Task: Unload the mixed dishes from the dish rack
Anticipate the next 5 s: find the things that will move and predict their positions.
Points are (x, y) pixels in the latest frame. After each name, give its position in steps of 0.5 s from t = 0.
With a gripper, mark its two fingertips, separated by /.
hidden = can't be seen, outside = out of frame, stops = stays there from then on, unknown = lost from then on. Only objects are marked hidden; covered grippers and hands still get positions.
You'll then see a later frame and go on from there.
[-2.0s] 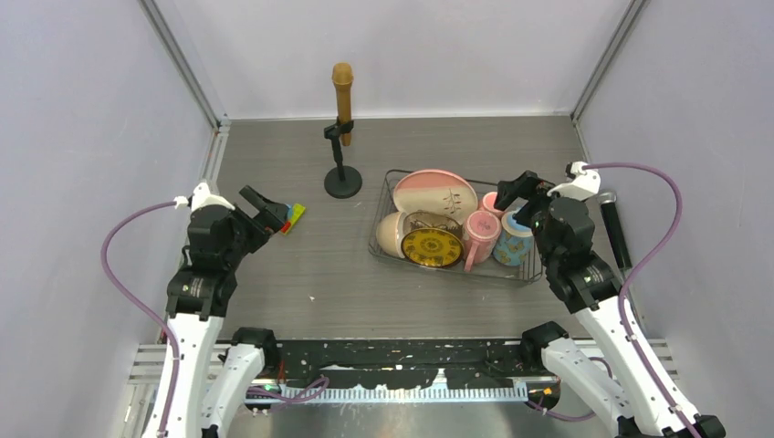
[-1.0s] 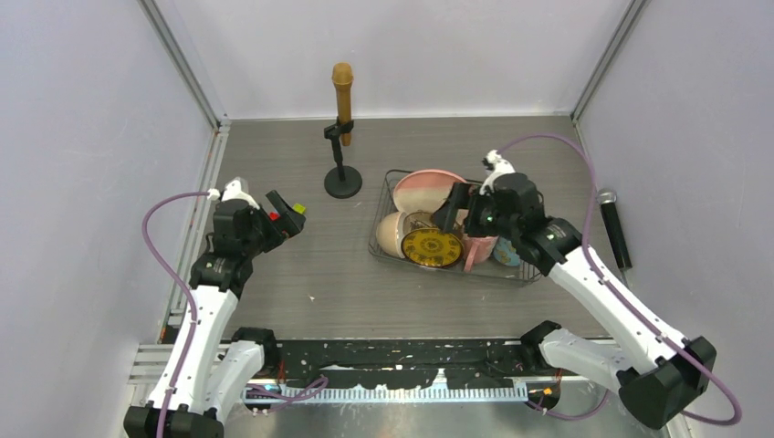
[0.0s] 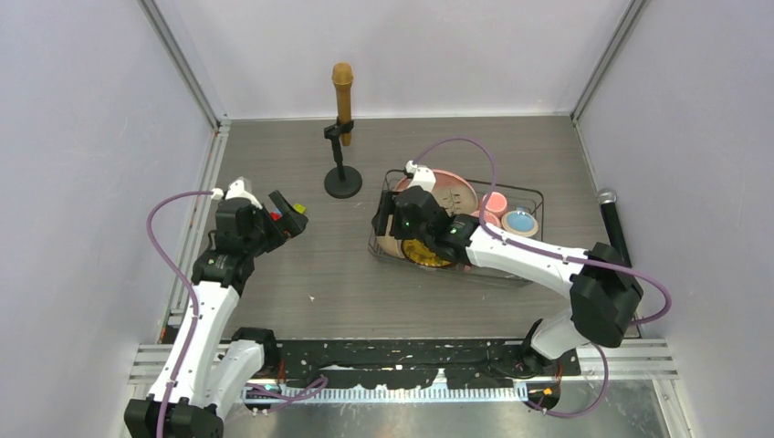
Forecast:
pink patterned mug: (480, 237) (480, 237) (480, 237) (480, 237) (480, 237) (480, 237) (480, 237) hidden hidden (482, 220) (490, 211)
robot's right gripper: (374, 221)/(400, 222) (378, 210)/(403, 213) (450, 202)/(479, 210) (471, 228)/(497, 237) (467, 241)/(490, 249) (469, 245)/(482, 250) (470, 248)/(479, 251) (474, 247)/(482, 249) (473, 244)/(482, 245) (478, 237)/(487, 239) (484, 230)/(493, 233)

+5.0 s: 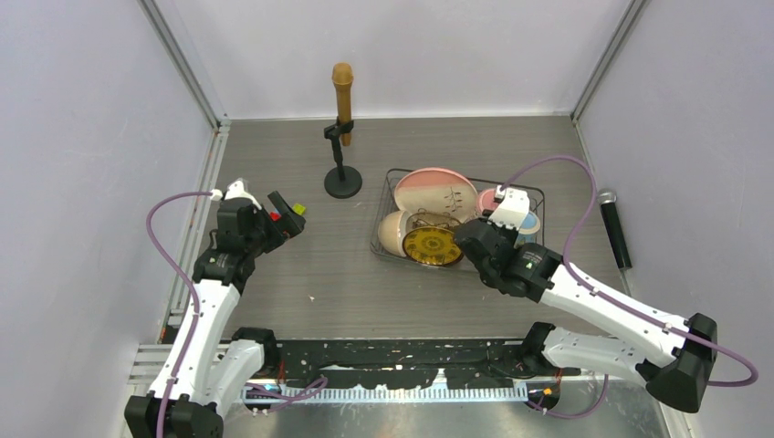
pink patterned mug: (490, 212) (499, 202) (484, 190) (445, 172) (403, 156) (376, 155) (371, 158) (366, 157) (361, 159) (348, 168) (312, 172)
robot's left gripper: (273, 237)/(302, 219) (273, 237)/(302, 219) (277, 237)/(305, 219) (304, 220)/(325, 206) (338, 197)/(347, 194) (360, 195)/(367, 195) (364, 186)/(368, 187) (365, 185)/(366, 185) (359, 185)/(360, 185) (347, 192)/(349, 191) (312, 192)/(317, 191)
robot's right gripper: (484, 230)/(493, 232) (498, 219)/(508, 221) (491, 209)/(501, 211) (443, 192)/(452, 193) (403, 176)/(409, 177) (381, 174)/(384, 175) (376, 179)/(377, 181) (372, 178)/(371, 180) (357, 182)/(359, 187) (353, 200)/(362, 203) (348, 225)/(364, 225)

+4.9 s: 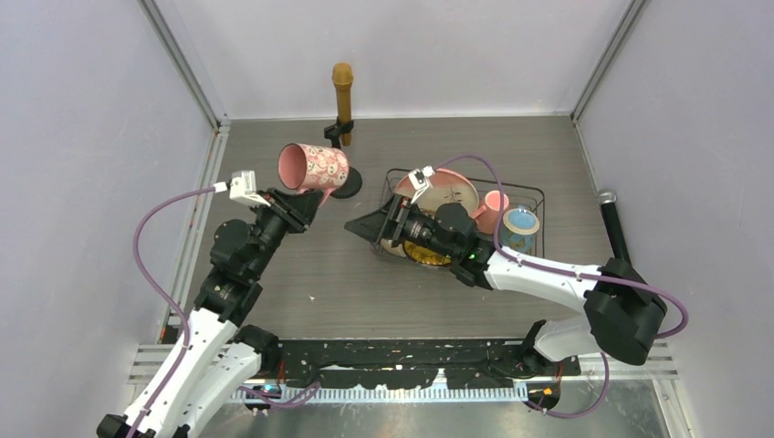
pink patterned mug: (313, 168) (304, 201) (311, 208) (315, 207) stops
robot's left gripper: (314, 191)/(319, 190) (304, 220)/(311, 219) (309, 226)/(315, 225) (312, 228)/(319, 227) (315, 224)/(321, 223) (311, 216)/(327, 213) (293, 210)/(327, 203) (273, 215)/(308, 201) (268, 224)/(303, 209) stops
robot's right gripper: (347, 224)/(362, 224) (384, 215)/(407, 212) (407, 214)/(434, 213) (421, 214)/(449, 215) (425, 213)/(454, 215) (428, 213)/(457, 216) (440, 216)/(474, 221) (488, 204)/(527, 220) (495, 216)/(533, 232) (498, 220)/(533, 236) (500, 223)/(535, 240)

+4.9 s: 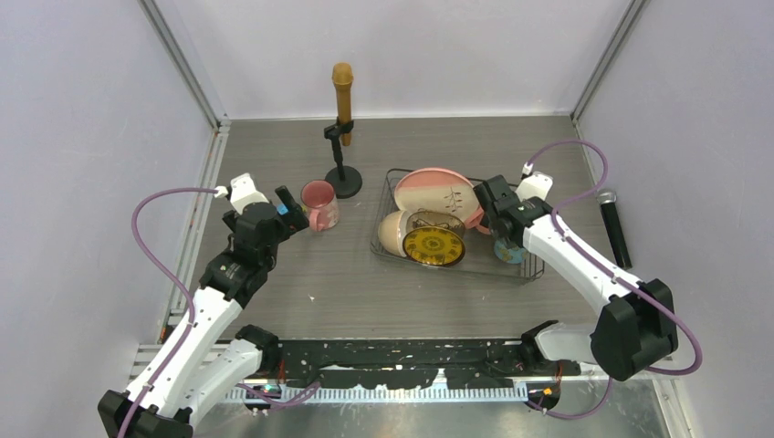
blue mug with yellow interior: (514, 237) (514, 237) (514, 237) (514, 237) (515, 234) (516, 227) (502, 225) (484, 223) (448, 221) (431, 218) (427, 214)
robot's left gripper: (263, 222)/(298, 206) (264, 222)/(298, 206) (264, 222)/(298, 206) (264, 223)/(299, 206) (264, 223)/(299, 207) (267, 223)/(301, 207) (291, 218)/(325, 210) (333, 215)/(359, 224) (366, 206)/(381, 214) (397, 201)/(409, 207) (405, 195)/(414, 196)
robot's right gripper: (500, 222)/(535, 239) (501, 226)/(535, 242) (502, 226)/(536, 242) (500, 229)/(535, 243) (504, 227)/(540, 241) (508, 221)/(545, 234) (495, 219)/(531, 228) (480, 222)/(512, 227) (447, 218)/(468, 222) (436, 212)/(450, 218) (432, 206)/(442, 214)

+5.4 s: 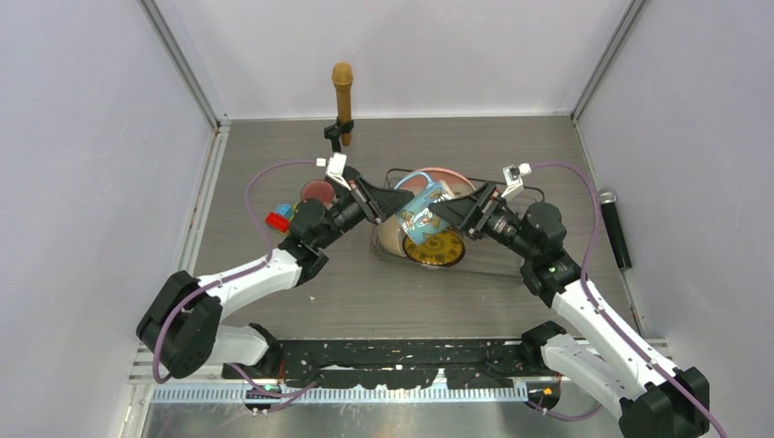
blue mug with yellow interior: (424, 211) (412, 220) (376, 236) (317, 265) (291, 268) (289, 253) (291, 244) stops
robot's left gripper: (409, 192)/(412, 192) (399, 201)/(402, 200) (362, 210)/(366, 210) (290, 242)/(298, 239) (267, 244)/(274, 240) (273, 236)/(279, 232) (274, 225)/(280, 221) (269, 224)/(283, 215) (253, 215)/(283, 192) (267, 220)/(298, 202) (267, 221)/(299, 204)
robot's right gripper: (430, 206)/(439, 214) (426, 214)/(437, 221) (430, 215)/(447, 217) (448, 214)/(473, 214) (453, 216)/(481, 218) (457, 213)/(485, 216) (458, 212)/(487, 215) (462, 211)/(491, 215) (475, 210)/(507, 219) (493, 196)/(527, 217) (488, 184)/(517, 208)

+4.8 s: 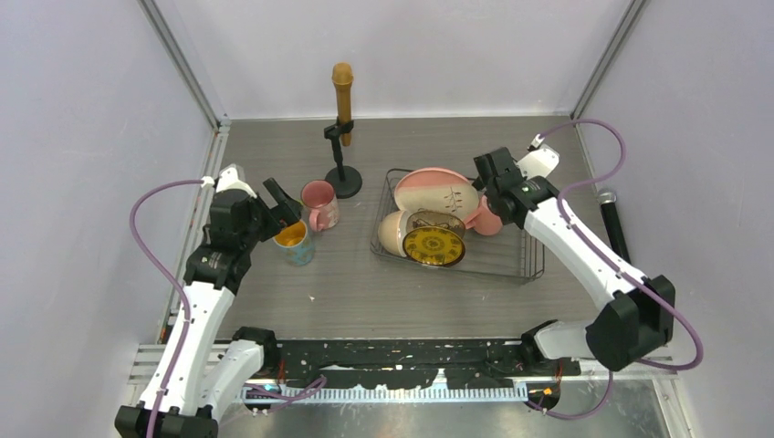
plain pink mug: (487, 215) (487, 217) (487, 218) (486, 219) (489, 219) (499, 217) (506, 207) (491, 191) (447, 178) (415, 183) (415, 178)
robot's left gripper: (267, 220)/(298, 203) (267, 221)/(299, 204) (267, 221)/(299, 204) (268, 221)/(299, 204) (268, 221)/(299, 204) (270, 221)/(301, 205) (275, 221)/(306, 205) (317, 208)/(337, 195) (387, 216)/(398, 208) (410, 209)/(413, 203) (414, 201)/(413, 200)
robot's right gripper: (490, 184)/(521, 207) (488, 187)/(515, 211) (482, 194)/(507, 218) (482, 203)/(505, 228) (485, 205)/(507, 229) (498, 198)/(521, 224) (515, 191)/(540, 219) (493, 176)/(512, 197) (445, 167)/(460, 180) (406, 177)/(423, 183) (410, 169)/(425, 176)

